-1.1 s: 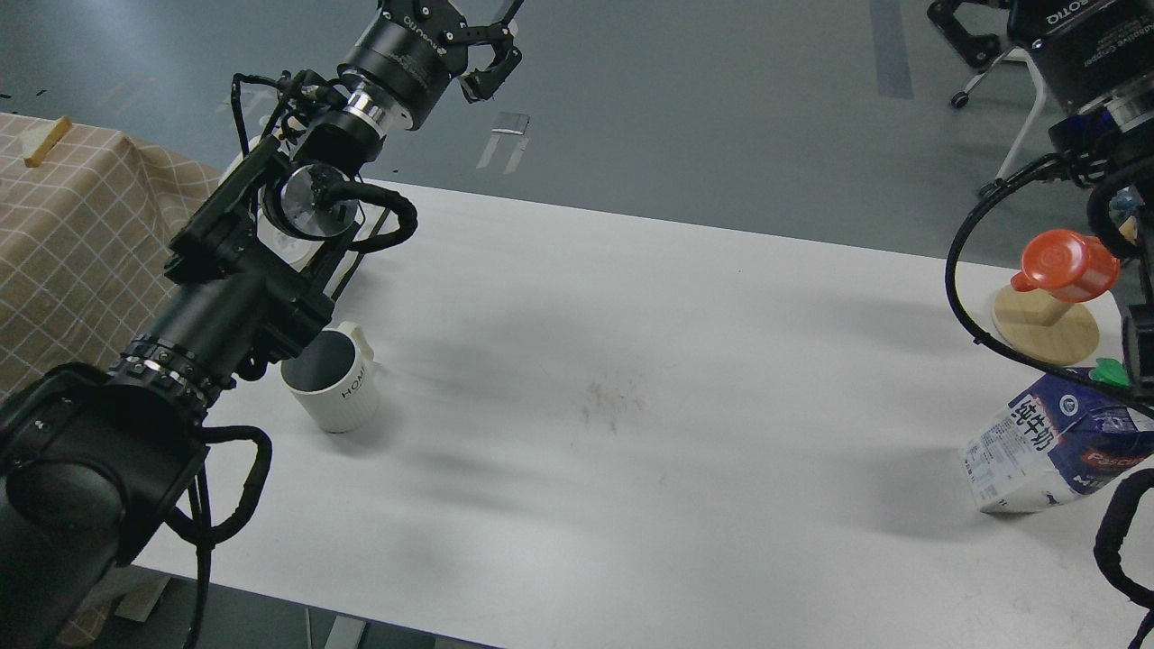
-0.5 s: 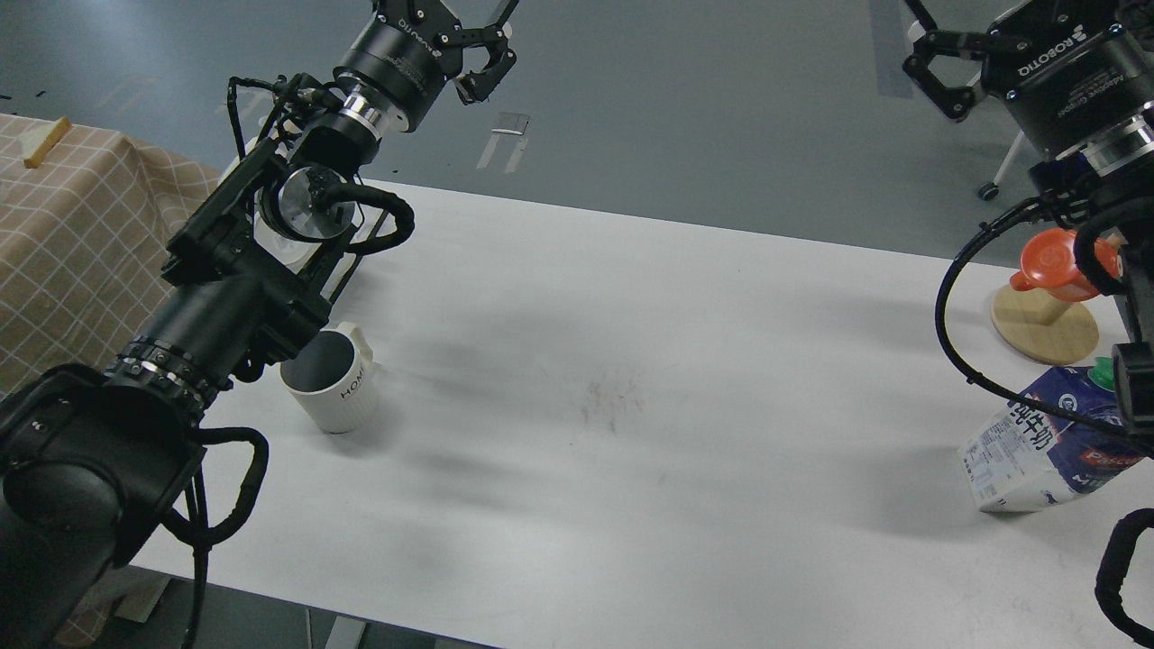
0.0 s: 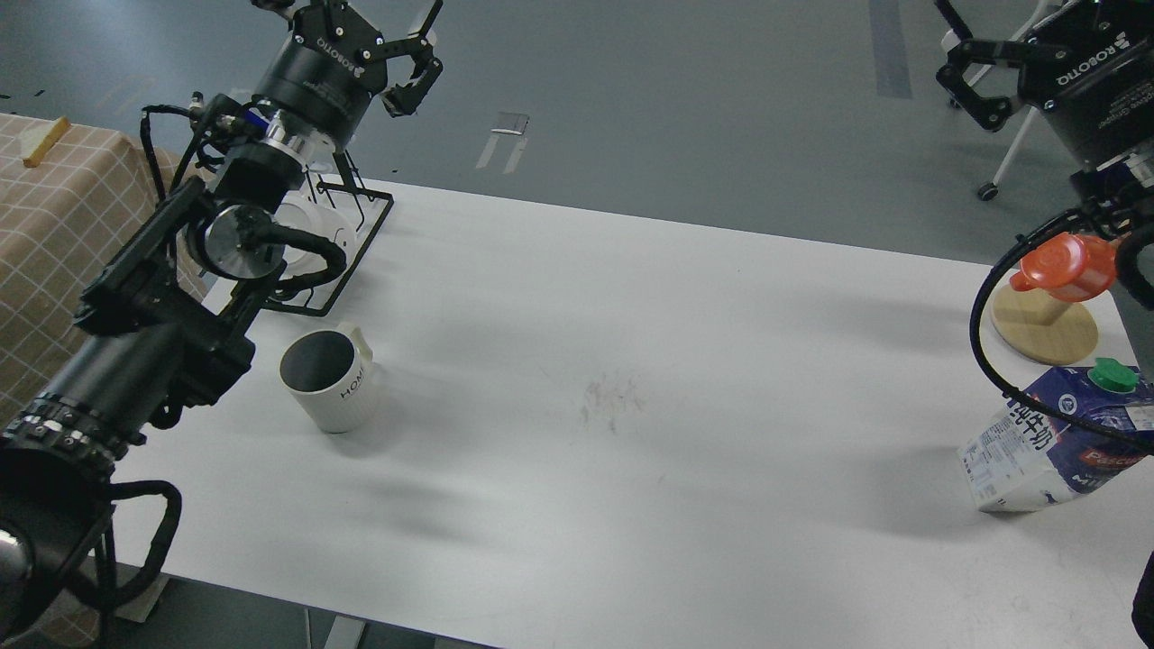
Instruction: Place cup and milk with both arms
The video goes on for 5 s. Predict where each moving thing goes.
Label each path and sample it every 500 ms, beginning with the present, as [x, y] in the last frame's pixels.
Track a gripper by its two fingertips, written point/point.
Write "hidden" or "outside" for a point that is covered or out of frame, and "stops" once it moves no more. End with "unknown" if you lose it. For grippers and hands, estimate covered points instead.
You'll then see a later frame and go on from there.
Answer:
white mug with dark interior: [332, 377] [332, 377] [332, 377] [332, 377] [326, 373] [416, 337] [564, 354] [605, 405] [624, 416] stops
left gripper: [298, 0]/[440, 0] [274, 20]/[314, 122] [324, 350]/[332, 357] [325, 366]/[355, 398] [330, 369]/[350, 388] [415, 330]/[434, 344] [561, 351]/[583, 371] [607, 389]/[630, 417] [643, 305]/[669, 351] [613, 82]/[618, 89] [597, 101]/[602, 109]
right gripper: [939, 0]/[1075, 0] [968, 5]/[1096, 0] [961, 34]/[1118, 0] [975, 45]/[1132, 0] [977, 47]/[1134, 2] [992, 69]/[1142, 26] [1031, 93]/[1152, 57] [1048, 111]/[1152, 79] [1091, 139]/[1152, 112] outside outside

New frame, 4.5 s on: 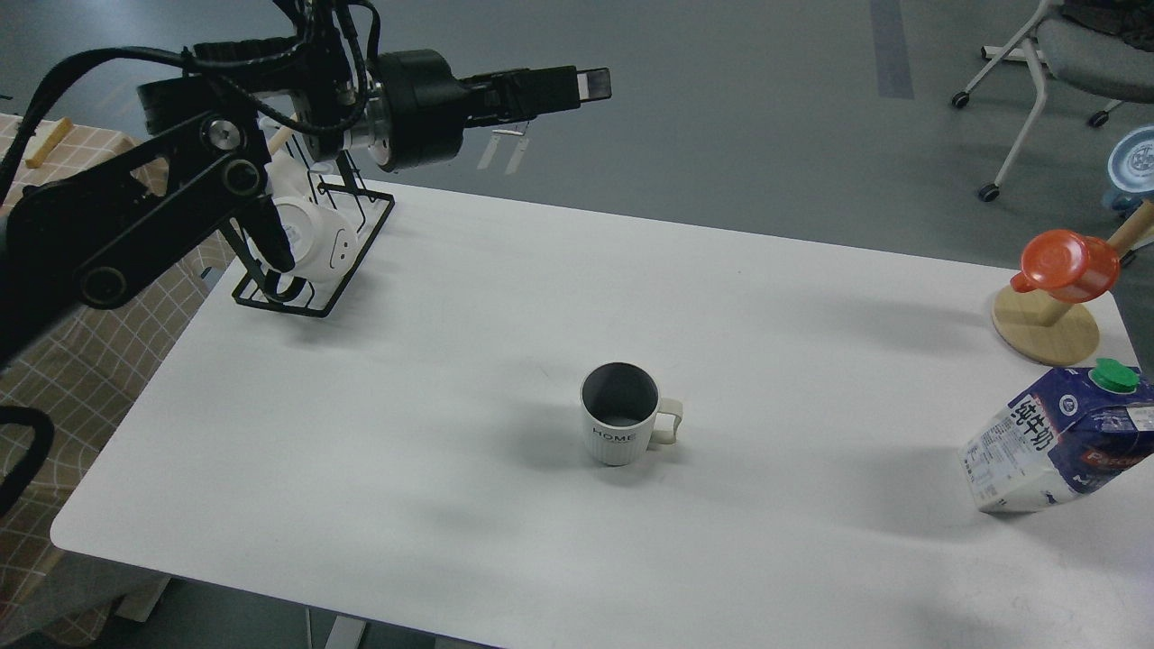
blue and white milk carton: [1058, 438] [1057, 434] [1055, 430] [1052, 425] [1041, 414] [971, 374] [801, 366] [748, 378] stops
left gripper: [602, 79]/[608, 87] [596, 104]/[602, 111] [590, 128]/[596, 135] [582, 139]/[587, 145] [577, 138]/[582, 145] [569, 136]/[574, 143] [560, 138]/[566, 146] [554, 142]/[559, 149] [554, 146]/[559, 153] [558, 145]/[564, 153] [536, 107]/[550, 114]
right gripper: outside outside [992, 487]/[1082, 481] [1002, 448]/[1093, 461] [1002, 417]/[1088, 434] [938, 382]/[1016, 394] [774, 378]/[845, 378] [724, 394]/[792, 382] [713, 408]/[791, 380] [766, 427]/[846, 390] [887, 296]/[991, 264]

